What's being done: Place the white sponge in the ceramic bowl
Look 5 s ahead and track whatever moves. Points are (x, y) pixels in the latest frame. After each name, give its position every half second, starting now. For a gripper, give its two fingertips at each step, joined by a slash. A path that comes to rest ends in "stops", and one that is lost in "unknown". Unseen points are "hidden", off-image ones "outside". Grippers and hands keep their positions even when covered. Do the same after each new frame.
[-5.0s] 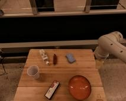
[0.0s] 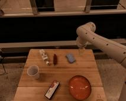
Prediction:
robot's right gripper: (81, 60)/(75, 49) (80, 60)/(74, 49) (79, 60)/(73, 50) (78, 61)/(72, 51) (77, 61)/(71, 52) (76, 62)/(71, 52) (76, 62)/(70, 53) (75, 63)/(69, 53) (74, 63)/(69, 54) (73, 63)/(69, 54) (74, 64)/(68, 55)

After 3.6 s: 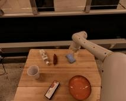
robot's right gripper: (75, 63)/(69, 53) (74, 63)/(69, 54) (73, 63)/(68, 54) (74, 64)/(68, 55) (73, 65)/(66, 57) (73, 67)/(66, 59) (73, 67)/(67, 60) (72, 65)/(68, 61) (73, 66)/(67, 59) (72, 65)/(67, 60) (71, 63)/(68, 61)

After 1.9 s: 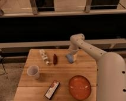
robot's right gripper: (74, 65)/(67, 57) (73, 66)/(66, 59) (73, 67)/(66, 60) (72, 65)/(69, 61) (73, 66)/(67, 59) (73, 65)/(67, 59) (71, 63)/(68, 61) (71, 64)/(67, 60) (71, 64)/(67, 60) (70, 62)/(68, 60) (70, 62)/(67, 60)

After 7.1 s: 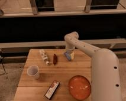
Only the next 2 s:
light blue sponge: (68, 56) (68, 56) (68, 56) (69, 59) (71, 63)
robot's right gripper: (70, 62)/(66, 58) (71, 63)/(65, 57) (71, 63)/(65, 57) (70, 63)/(69, 62) (71, 67)/(70, 67)

